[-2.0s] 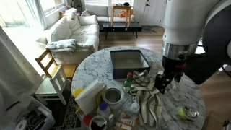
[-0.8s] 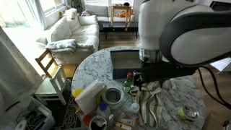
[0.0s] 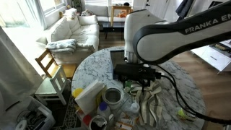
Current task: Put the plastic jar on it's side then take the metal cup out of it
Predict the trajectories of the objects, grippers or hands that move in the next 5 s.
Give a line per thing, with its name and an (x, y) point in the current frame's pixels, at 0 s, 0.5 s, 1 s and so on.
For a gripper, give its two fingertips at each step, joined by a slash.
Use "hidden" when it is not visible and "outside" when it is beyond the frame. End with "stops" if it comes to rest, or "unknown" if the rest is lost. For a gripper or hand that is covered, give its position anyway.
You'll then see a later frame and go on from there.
clear plastic jar: (113, 98) (113, 98) (113, 98) (113, 98) (113, 98) (113, 98) (113, 96) (114, 97) (117, 89) (124, 85) (134, 84)
metal cup: (113, 97) (113, 97) (113, 97) (113, 97) (113, 97) (114, 97) (113, 95) (115, 96) (118, 88) (125, 85) (134, 84)
gripper: (142, 90)/(125, 87) (136, 87)/(121, 81) (127, 90)/(114, 82) (124, 89)/(114, 79) (121, 88)/(112, 78) (118, 88)/(112, 81) (114, 86)/(113, 84) (112, 85)/(111, 84) (116, 79)/(116, 78) (119, 69)/(119, 68) (138, 70)/(137, 69)

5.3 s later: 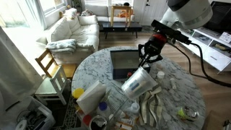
clear plastic jar: (139, 84) (138, 83) (139, 80) (140, 81) (141, 82) (145, 85) (147, 87) (148, 89) (146, 91) stops
metal cup: (138, 84) (138, 83) (139, 80) (141, 81) (142, 82) (147, 85) (148, 87) (150, 89) (149, 91) stops
gripper: (140, 68)/(140, 68) (137, 67)/(136, 66) (142, 65)/(141, 64) (142, 66)/(142, 65) (146, 69)/(146, 69) (151, 72)/(151, 72) (153, 76)/(152, 75) (153, 78)/(153, 77) (153, 82)/(153, 81) (152, 83)/(152, 82) (154, 83)/(154, 83)

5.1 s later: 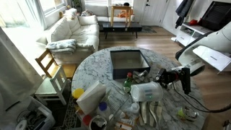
gripper: (155, 83)/(155, 83) (155, 84)/(155, 84) (153, 88)/(153, 87) (153, 87)/(152, 86) (152, 86)/(151, 77) (154, 81)/(152, 69) (157, 76)/(154, 65) (161, 82)/(156, 71) (163, 91)/(157, 79) (164, 93)/(157, 81) (163, 96)/(157, 86)

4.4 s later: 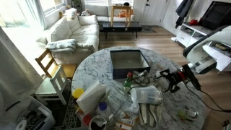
clear plastic jar: (146, 95) (146, 95) (146, 95) (146, 95) (147, 96) (146, 95) (149, 93) (151, 93) (154, 95) (155, 97) (155, 97)
metal cup: (150, 96) (150, 96) (150, 96) (150, 96) (151, 96) (153, 94) (158, 91) (166, 86) (173, 87) (178, 89) (173, 90)
gripper: (164, 92)/(157, 80) (164, 96)/(157, 85) (160, 95)/(157, 89) (161, 98)/(154, 88) (156, 95)/(154, 91) (155, 90)/(154, 89) (158, 85)/(158, 85) (165, 80)/(165, 79) (171, 81)/(170, 81) (175, 82)/(174, 81) (170, 84)/(170, 83)

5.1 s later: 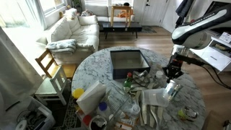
metal cup: (172, 91) (170, 87) (171, 86) (172, 86) (173, 86) (174, 87) (172, 86) stops
gripper: (169, 83)/(169, 83) (167, 81)/(166, 80) (167, 80)/(166, 80) (166, 80)/(165, 80) (169, 81)/(168, 82) (169, 82)/(168, 82) (170, 80)/(165, 81) (175, 75)/(163, 75) (176, 76)/(163, 71) (175, 87)/(161, 80) (175, 96)/(161, 91)

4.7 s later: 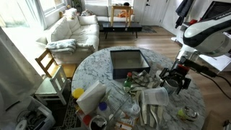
clear plastic jar: (155, 96) (155, 96) (154, 96) (154, 95) (158, 97) (161, 100) (167, 91) (174, 81) (178, 83) (184, 92) (191, 105)
gripper: (176, 94)/(162, 87) (172, 96)/(160, 91) (164, 93)/(156, 89) (160, 91)/(157, 90) (157, 87)/(156, 87) (161, 91)/(160, 91) (164, 91)/(163, 91) (171, 70)/(171, 70) (176, 72)/(175, 72) (179, 85)/(178, 85) (183, 95)/(183, 96)

